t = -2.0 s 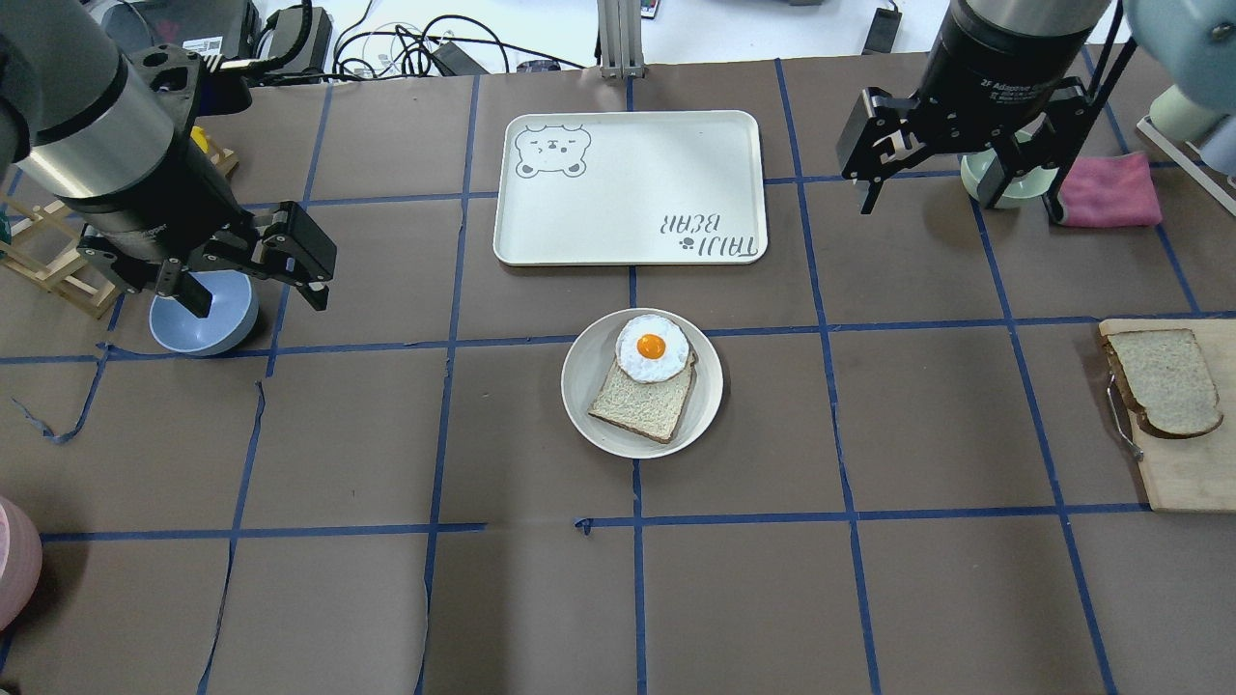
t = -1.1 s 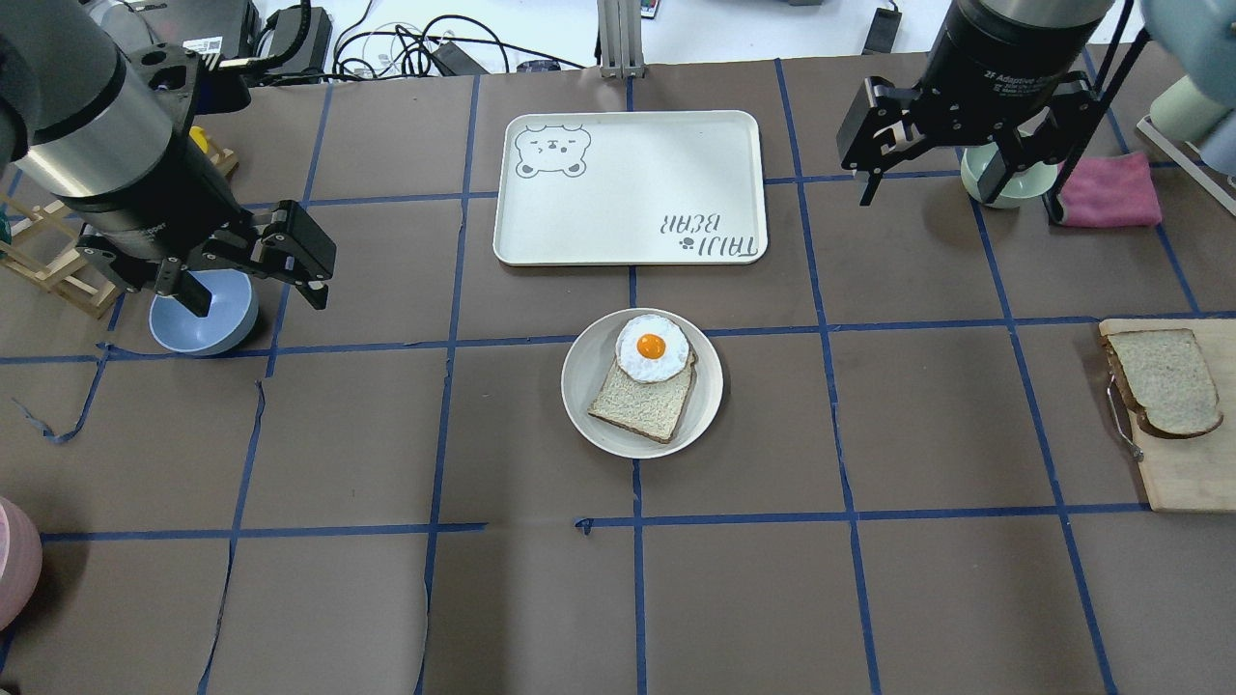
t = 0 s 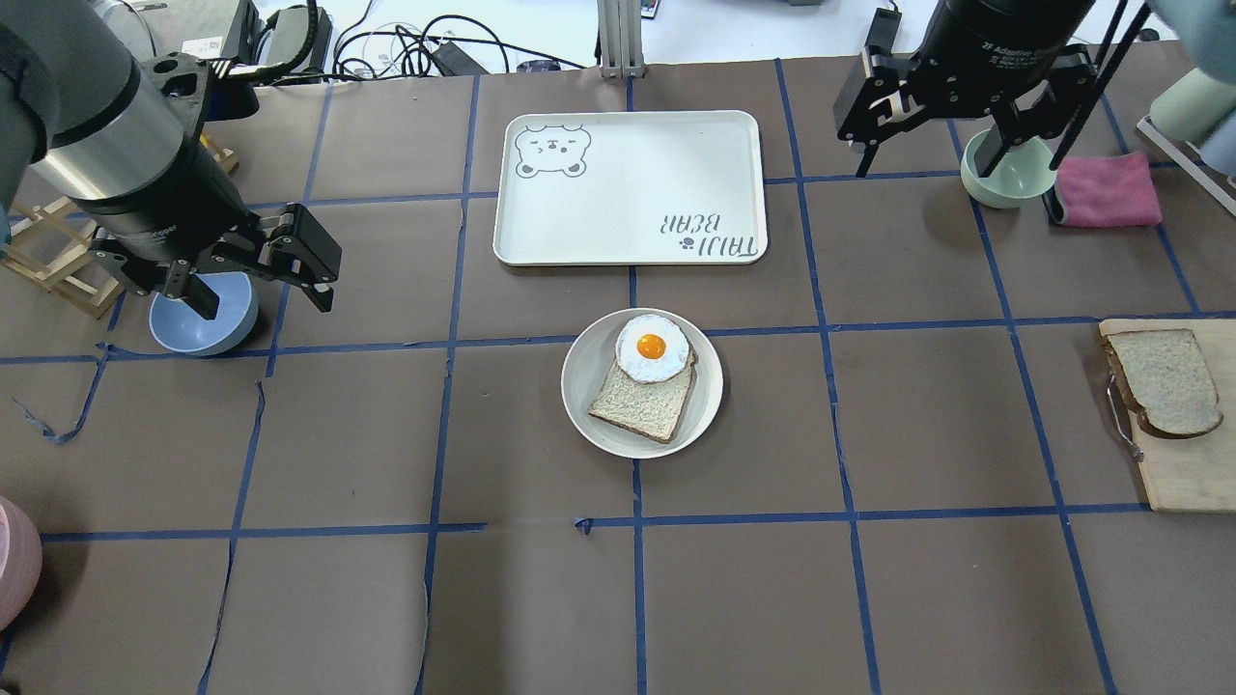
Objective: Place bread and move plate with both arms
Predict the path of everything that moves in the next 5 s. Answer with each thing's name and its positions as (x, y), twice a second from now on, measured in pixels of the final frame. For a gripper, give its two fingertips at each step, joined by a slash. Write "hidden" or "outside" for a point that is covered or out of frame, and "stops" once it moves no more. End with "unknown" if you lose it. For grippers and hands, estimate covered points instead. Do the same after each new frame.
robot's left gripper: (222, 311)/(327, 304) (225, 308)/(328, 301) (262, 304)/(359, 295) (368, 291)/(451, 283) (315, 308)/(407, 308) (285, 291)/(384, 290) (279, 291)/(377, 292) stops
robot's right gripper: (863, 169)/(976, 170) (945, 191)/(1055, 191) (1078, 225)/(1175, 221) (1172, 288)/outside (1197, 334)/outside (1192, 356)/(1228, 362) (1191, 370)/(1211, 373) (1197, 370)/(1218, 372) (1197, 369)/(1215, 372) (1197, 375)/(1201, 376) (1217, 365)/(1218, 365)

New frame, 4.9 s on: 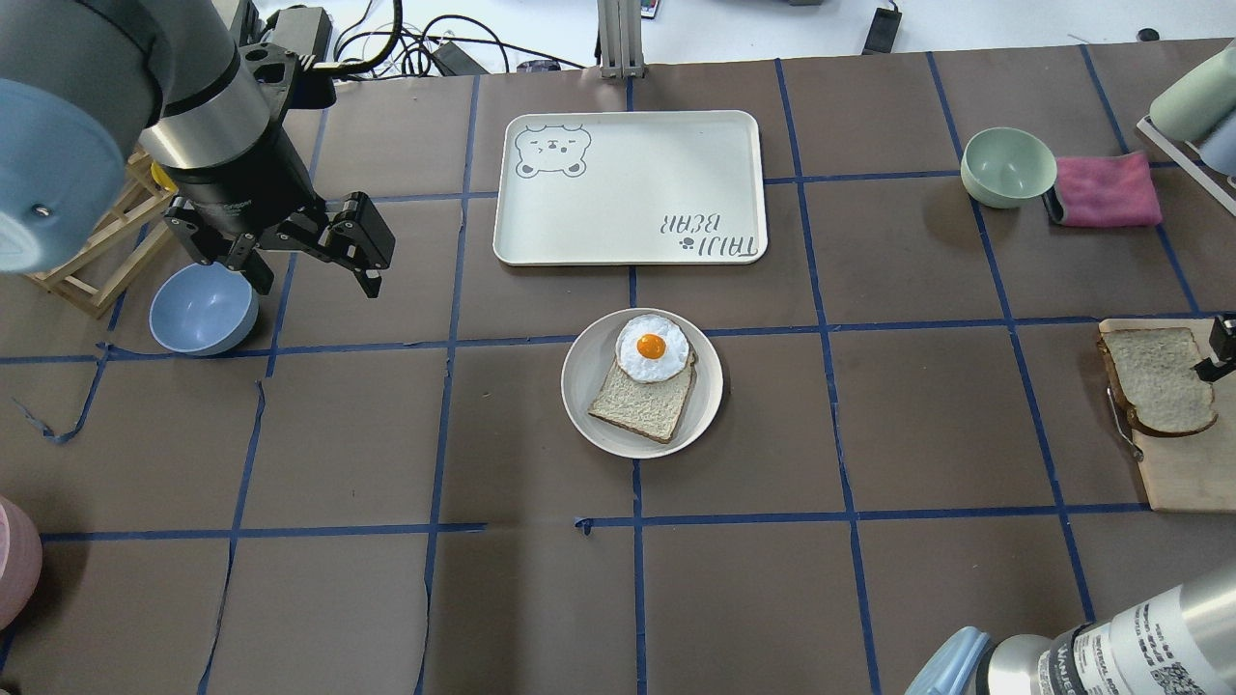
bread slice with dark crust: (1157, 380) (1192, 353) (1069, 297) (826, 293) (693, 316) (668, 342) (643, 367) (645, 376) stops
robot's left gripper: (274, 288)/(373, 290) (275, 288)/(374, 291) (273, 287)/(372, 289) (264, 285)/(363, 283) (256, 284)/(355, 281) (253, 284)/(353, 281) (254, 283)/(354, 281) (256, 285)/(355, 281) (261, 286)/(359, 282) (290, 278)/(384, 270) (412, 310)/(492, 304)
robot's right gripper: (1207, 370)/(1209, 370) outside (1160, 272)/(1162, 272) (844, 271)/(846, 271) (687, 323)/(689, 324) (673, 359)/(675, 359) (671, 365)/(672, 365) (670, 340)/(690, 347) (709, 242)/(785, 262) (794, 168)/(897, 176) (815, 190)/(916, 180)

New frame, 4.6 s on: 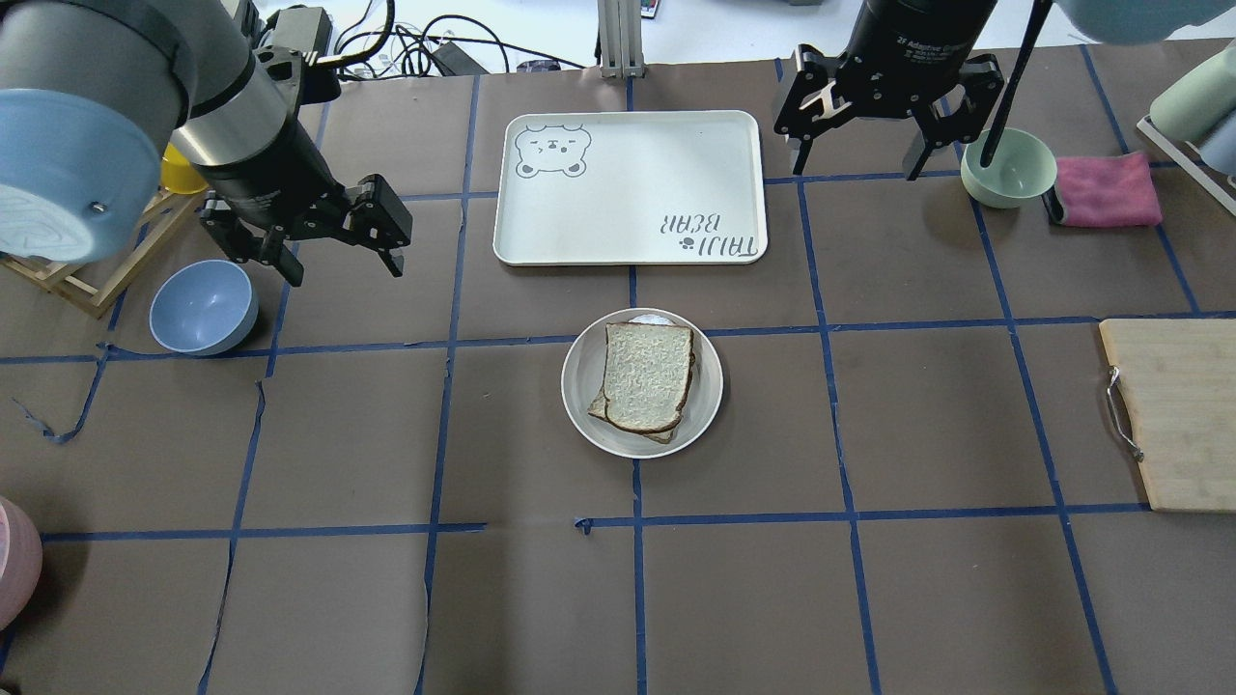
bread slice with dark crust: (647, 376) (647, 376) (647, 376) (647, 376) (647, 376) (645, 376) (641, 374) (643, 358) (646, 331) (644, 295) (637, 225)
round white plate: (641, 382) (641, 382) (641, 382) (641, 382) (641, 382) (640, 382) (637, 380) (639, 364) (643, 339) (640, 305) (632, 236)
pale square bread slice: (643, 394) (643, 394) (643, 394) (643, 394) (643, 394) (642, 394) (639, 391) (639, 375) (642, 348) (638, 312) (633, 242)
robot's left gripper: (308, 280)/(399, 271) (421, 319)/(500, 312) (472, 357)/(541, 349) (511, 383)/(561, 378) (527, 391)/(575, 385) (539, 392)/(585, 387) (560, 390)/(570, 389) (566, 367)/(570, 366) (566, 352)/(570, 351) (560, 315)/(563, 314) (554, 244)/(557, 243)
robot's right gripper: (799, 170)/(903, 174) (816, 190)/(917, 179) (819, 173)/(920, 160) (821, 172)/(922, 158) (862, 163)/(967, 148) (876, 164)/(982, 149) (867, 164)/(973, 149) stops

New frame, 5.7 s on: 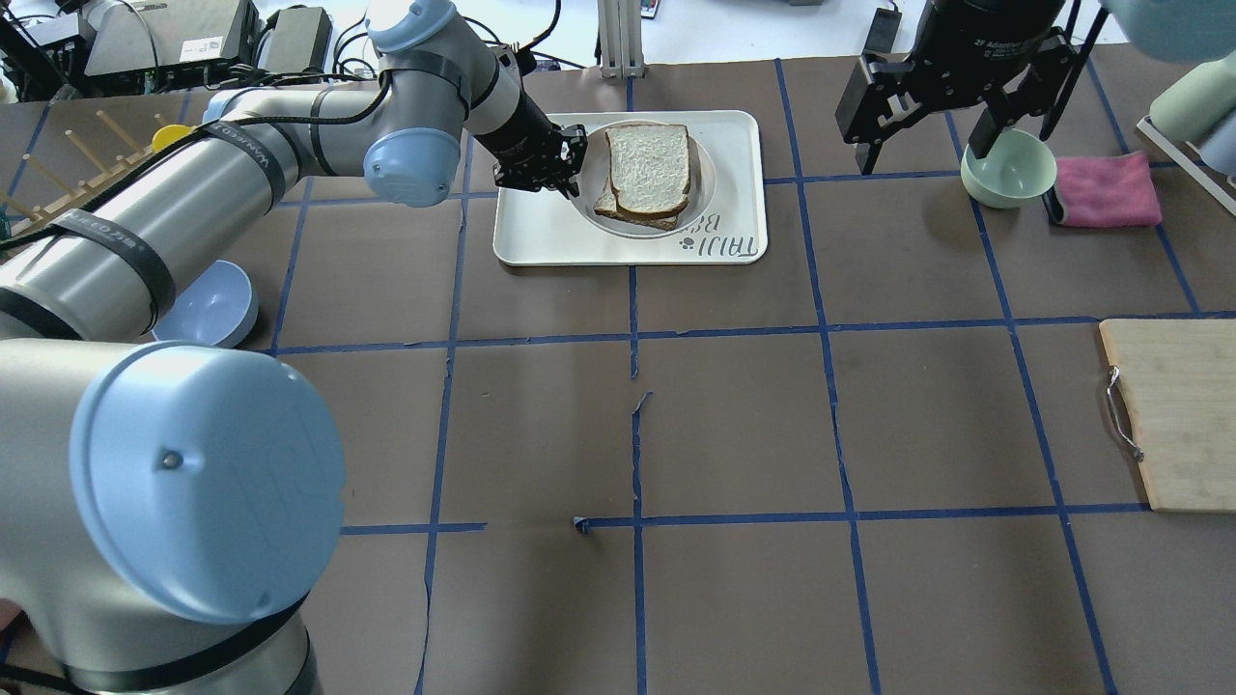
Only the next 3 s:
robot's left gripper: (571, 193)/(574, 192) (574, 189)/(576, 188) (575, 194)/(579, 193) (547, 195)/(591, 174) (468, 183)/(533, 161) (373, 197)/(450, 178) (324, 235)/(411, 219)
robot's right gripper: (866, 166)/(971, 151) (865, 170)/(970, 155) (865, 171)/(970, 156) (866, 171)/(970, 156) (866, 171)/(970, 156) (856, 163)/(960, 151) (851, 144)/(956, 133)

